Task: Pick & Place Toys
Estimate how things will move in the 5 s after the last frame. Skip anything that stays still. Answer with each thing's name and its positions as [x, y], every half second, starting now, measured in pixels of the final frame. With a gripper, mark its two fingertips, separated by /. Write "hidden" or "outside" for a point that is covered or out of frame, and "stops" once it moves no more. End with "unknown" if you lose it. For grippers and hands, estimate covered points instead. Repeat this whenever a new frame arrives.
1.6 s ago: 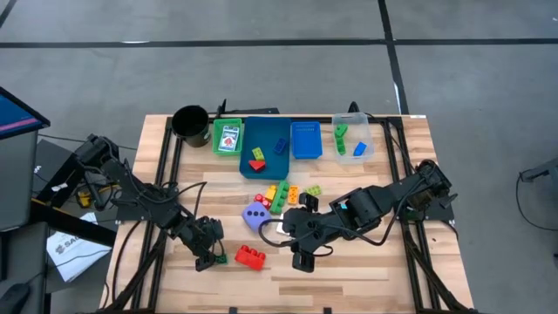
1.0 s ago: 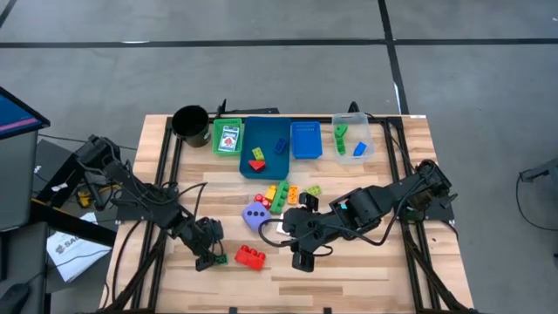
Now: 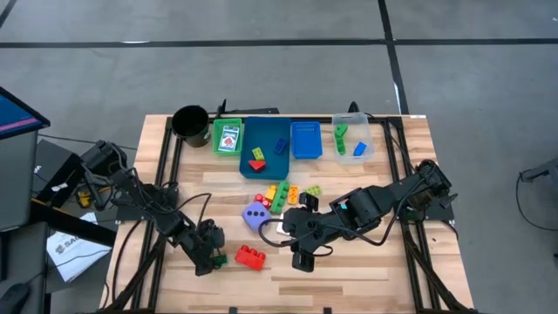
robot's left gripper: [221, 242]/[221, 265] [221, 243]/[218, 266] [218, 240]/[216, 262] [224, 251]/[219, 274] [223, 258]/[209, 277] [214, 252]/[205, 272] [215, 247]/[212, 270] [217, 246]/[215, 269] [216, 245]/[214, 263] [214, 244]/[213, 258] [215, 248]/[214, 256]
robot's right gripper: [282, 243]/[284, 229] [282, 243]/[284, 229] [282, 242]/[284, 228] [281, 240]/[284, 227] [285, 233]/[288, 220] [283, 226]/[289, 214] stops

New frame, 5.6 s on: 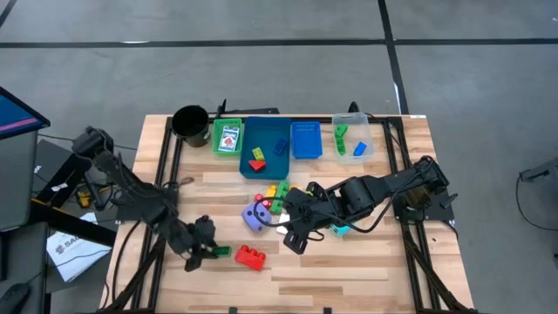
dark green brick: [221, 251] [233, 188] [244, 154] [255, 151] [269, 154] [282, 155] stops
purple die: [256, 216] [256, 216] [256, 216] [256, 216] [256, 216] [256, 216] [256, 216] [256, 216] [257, 222] [259, 236] [259, 239]
robot's left gripper: [219, 248]/[218, 255] [233, 188]/[235, 193] [243, 155]/[247, 158] [254, 158]/[259, 159] [258, 157]/[264, 159] [259, 173]/[261, 178] [253, 189]/[254, 199] [249, 193]/[252, 200] [252, 196]/[252, 196] [250, 224]/[250, 224] [254, 205]/[254, 205]
robot's right gripper: [284, 225]/[289, 213] [278, 212]/[284, 200] [264, 197]/[268, 184] [265, 204]/[265, 190] [263, 203]/[266, 191] [264, 209]/[270, 198] [275, 210]/[280, 198] [279, 209]/[285, 197] stops

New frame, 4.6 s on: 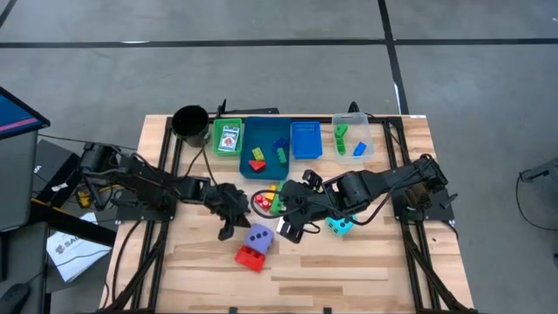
small red brick: [262, 202] [262, 202] [262, 202] [262, 202] [262, 203] [262, 206] [262, 212] [262, 214] [262, 217] stops
robot's left gripper: [250, 226]/[250, 227] [254, 204]/[254, 204] [255, 205]/[253, 212] [256, 194]/[253, 209] [260, 192]/[257, 206] [260, 197]/[257, 210] [259, 212]/[255, 222] [254, 212]/[252, 218] [255, 209]/[254, 210] [256, 203]/[254, 209] [260, 202]/[255, 215]

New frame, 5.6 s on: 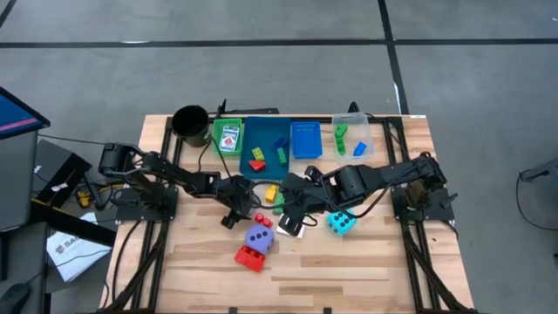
purple die: [259, 239] [261, 241] [262, 243] [264, 245] [266, 247] stops
robot's left gripper: [256, 207]/[250, 220] [260, 217]/[252, 229] [263, 222]/[254, 235] [263, 224]/[257, 237] [265, 225]/[260, 238] [261, 229]/[258, 237] [261, 225]/[261, 225] [266, 203]/[266, 208] [255, 191]/[256, 206] [261, 190]/[262, 205] [263, 187]/[264, 203]
robot's right gripper: [281, 205]/[287, 194] [281, 204]/[287, 193] [280, 201]/[286, 190] [279, 201]/[285, 191] [279, 201]/[286, 191] [279, 201]/[286, 190] [279, 201]/[286, 190] [279, 200]/[286, 190] [279, 191]/[285, 181] stops

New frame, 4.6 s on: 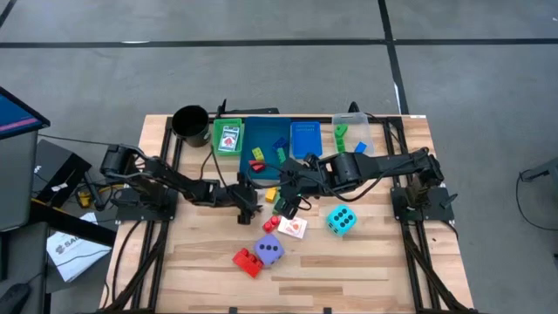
yellow brick: [271, 193] [271, 193] [271, 193] [271, 193] [271, 189] [272, 188] [272, 188] [273, 188] [269, 187] [249, 192] [227, 202]
robot's left gripper: [262, 189]/[263, 205] [263, 187]/[264, 203] [264, 187]/[266, 202] [262, 186]/[266, 200] [259, 179]/[267, 191] [263, 183]/[269, 193] [267, 188]/[268, 190] [268, 190]/[268, 190] [264, 180]/[264, 180] [251, 152]/[251, 152] [240, 193]/[240, 197]
robot's right gripper: [280, 190]/[286, 180] [280, 191]/[286, 180] [280, 191]/[286, 180] [280, 195]/[286, 184] [281, 195]/[286, 184] [281, 195]/[286, 184] [281, 195]/[286, 183] [281, 195]/[286, 183] [281, 193]/[286, 182] [278, 190]/[284, 178] [268, 190]/[274, 179]

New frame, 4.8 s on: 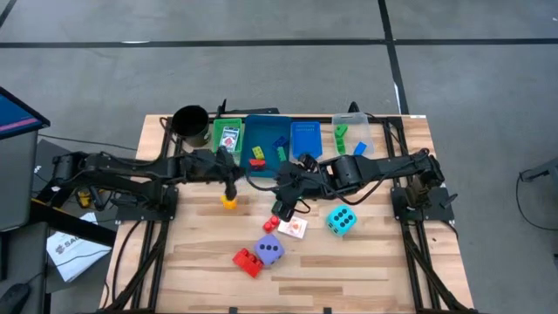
yellow brick: [228, 201] [225, 203] [222, 204] [221, 204] [221, 204] [221, 204] [220, 204] [219, 203] [219, 203] [222, 201] [215, 213]
robot's left gripper: [251, 174]/[251, 174] [227, 195]/[228, 206] [224, 190]/[232, 201] [214, 199]/[228, 201] [214, 210]/[229, 211] [214, 210]/[230, 210] [215, 210]/[228, 209] [216, 209]/[222, 209] [217, 209]/[223, 209] [221, 209]/[225, 209] [208, 227]/[208, 227]
robot's right gripper: [273, 190]/[279, 179] [266, 189]/[272, 178] [266, 185]/[272, 174] [266, 181]/[271, 169] [267, 184]/[271, 172] [268, 187]/[271, 174] [268, 187]/[271, 175] [268, 187]/[271, 175] [267, 184]/[271, 172] [269, 179]/[271, 166] [251, 198]/[251, 185]

